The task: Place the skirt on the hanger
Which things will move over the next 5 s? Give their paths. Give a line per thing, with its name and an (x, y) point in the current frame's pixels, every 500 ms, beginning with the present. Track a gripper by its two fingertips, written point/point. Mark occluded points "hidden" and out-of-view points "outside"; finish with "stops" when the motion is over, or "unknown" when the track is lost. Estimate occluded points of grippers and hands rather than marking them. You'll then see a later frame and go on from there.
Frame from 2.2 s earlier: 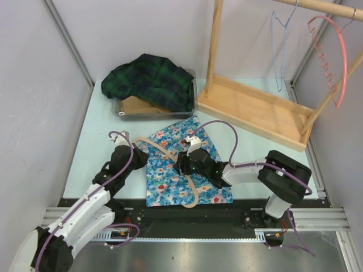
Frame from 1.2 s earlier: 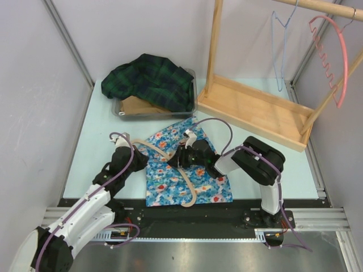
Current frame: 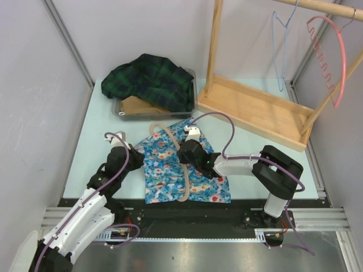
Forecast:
blue floral skirt: (181, 167) (183, 167) (184, 168) (185, 168) (186, 168) (191, 170) (196, 174) (197, 188) (198, 198) (195, 197) (193, 196)
beige hanger: (175, 159) (185, 160) (188, 161) (189, 162) (191, 161) (197, 159) (203, 159) (203, 167) (203, 173) (199, 171) (196, 169)
robot's left gripper: (143, 155)/(143, 155) (142, 160)/(142, 160) (143, 159)/(143, 159) (146, 158)/(146, 158) (137, 153)/(154, 146) (137, 135)/(155, 131) (151, 124)/(167, 124) (161, 132)/(170, 149) (182, 147)/(183, 166) (179, 145)/(179, 166) (184, 154)/(183, 170)
robot's right gripper: (180, 152)/(180, 152) (189, 153)/(189, 153) (193, 154)/(193, 154) (188, 154)/(188, 154) (189, 150)/(189, 150) (190, 145)/(190, 145) (202, 146)/(202, 146) (201, 166)/(201, 166) (202, 174)/(202, 174) (196, 172)/(196, 172) (194, 166)/(194, 166)

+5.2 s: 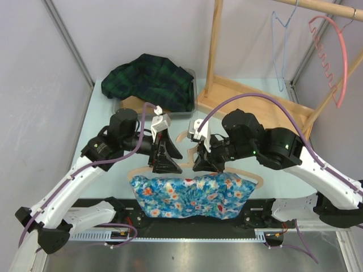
blue floral skirt: (192, 196) (191, 189) (177, 177) (175, 185) (181, 186) (196, 161) (242, 108) (250, 74) (246, 67) (237, 62) (237, 58)
beige hanger: (195, 169) (193, 165) (176, 158) (170, 162) (174, 159) (196, 129) (246, 84) (262, 53) (257, 47) (247, 35) (247, 30)
robot's left gripper: (183, 158)/(182, 171) (179, 166)/(179, 166) (164, 161)/(164, 161) (155, 165)/(155, 165) (152, 138)/(158, 158) (136, 106)/(156, 121) (123, 104)/(145, 113) (128, 106)/(150, 114) (132, 109)/(153, 117) (138, 112)/(158, 118) (141, 112)/(161, 118)
robot's right gripper: (193, 167)/(193, 167) (192, 163)/(192, 163) (210, 163)/(213, 143) (217, 156)/(218, 152) (220, 161)/(220, 161) (238, 144)/(238, 144) (274, 111)/(274, 111) (272, 83)/(272, 83) (258, 72)/(259, 72) (252, 56)/(252, 56) (257, 51)/(257, 51)

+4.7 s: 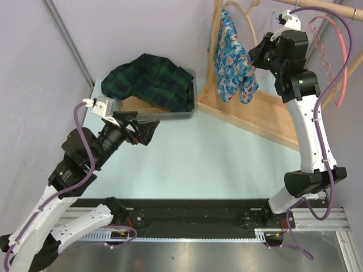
blue floral skirt: (234, 60) (238, 58) (240, 63) (248, 65) (251, 66) stops
beige hanger: (243, 31) (247, 30) (250, 33) (256, 36) stops
green plaid skirt: (150, 82) (150, 82) (150, 82) (150, 82) (150, 82) (150, 82) (150, 83) (150, 83) (153, 84) (155, 101) (155, 121)
robot's left gripper: (139, 112)/(159, 119) (142, 112)/(162, 118) (146, 112)/(166, 118) (146, 113)/(167, 115) (144, 113)/(165, 110) (158, 107)/(176, 103) (164, 101)/(180, 96) (172, 103)/(172, 103) (164, 71)/(164, 71) (162, 118)/(162, 118) (150, 174)/(162, 172)
robot's right gripper: (252, 52)/(252, 52) (256, 51)/(256, 51) (262, 54)/(262, 54) (258, 52)/(272, 57) (278, 60)/(298, 61) (210, 110)/(222, 103) (218, 105)/(231, 101) (225, 102)/(238, 99) (225, 101)/(239, 99) (233, 98)/(247, 98) (199, 123)/(212, 119)

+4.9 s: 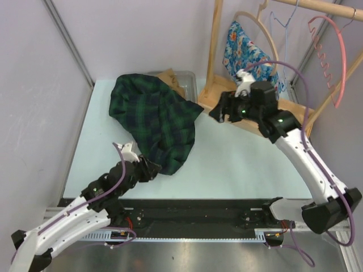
green plaid skirt: (155, 121) (155, 121) (155, 122) (154, 122) (155, 122) (157, 126) (159, 129) (161, 126) (165, 121) (171, 125) (181, 140)
clear plastic bin: (155, 96) (155, 96) (155, 96) (155, 96) (155, 96) (156, 99) (156, 103) (156, 104) stops
brown garment: (155, 95) (155, 95) (155, 95) (155, 95) (155, 96) (155, 99) (154, 102) (154, 104) (152, 106) stops
robot's left gripper: (155, 167)/(161, 166) (130, 160)/(146, 152) (122, 157)/(140, 148) (120, 157)/(138, 147) (125, 154)/(143, 145) (144, 146)/(162, 140) (141, 134)/(156, 128) (147, 131)/(154, 129) (140, 108)/(140, 108) (124, 89)/(124, 89) (127, 98)/(127, 98)
robot's right gripper: (210, 114)/(224, 111) (173, 149)/(186, 144) (156, 158)/(169, 154) (152, 153)/(165, 151) (162, 163)/(166, 162) (181, 171)/(181, 171) (189, 177)/(189, 177) (192, 175)/(192, 175) (207, 144)/(207, 144) (230, 93)/(230, 93) (239, 94)/(239, 94)

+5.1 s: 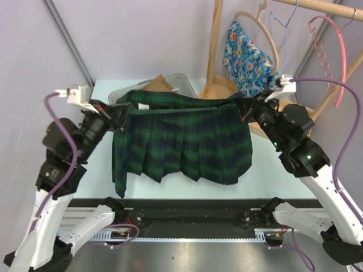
green plaid skirt: (181, 141) (186, 145) (185, 150) (184, 154) stops
robot's left gripper: (130, 102)/(130, 102) (141, 115)/(141, 115) (146, 148)/(146, 148) (139, 156)/(150, 154) (139, 142)/(156, 142) (151, 141)/(166, 145) (154, 173)/(169, 175) (150, 171)/(156, 171) (153, 147)/(153, 147) (162, 128)/(162, 128) (167, 130)/(167, 130)
robot's right gripper: (237, 97)/(237, 97) (232, 108)/(232, 108) (226, 149)/(226, 149) (226, 156)/(226, 156) (227, 156)/(227, 156) (229, 155)/(229, 155) (229, 152)/(229, 152) (229, 152)/(229, 152) (231, 149)/(232, 149) (237, 132)/(251, 133) (286, 76)/(305, 79)

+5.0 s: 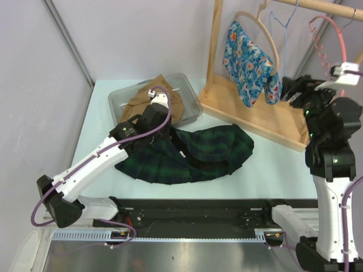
pink hanger: (332, 57) (332, 57) (332, 57) (333, 54) (335, 50) (342, 48) (320, 67) (303, 88) (292, 95) (237, 133) (224, 150)
robot's left gripper: (167, 130)/(167, 130) (171, 132)/(171, 132) (175, 135)/(175, 135) (176, 134)/(176, 134) (176, 133)/(176, 133) (177, 133)/(177, 133) (177, 133)/(177, 133) (172, 136)/(172, 136) (163, 139)/(163, 139) (156, 146)/(156, 146) (148, 142)/(148, 142)
robot's right gripper: (286, 76)/(305, 79) (361, 40)/outside (342, 39)/(358, 44) (340, 46)/(357, 54) (336, 47)/(337, 47) (344, 41)/(346, 42) (321, 51)/(323, 51) (294, 104)/(296, 104) (293, 101)/(295, 101) (237, 130)/(238, 129) (224, 150)/(224, 149)

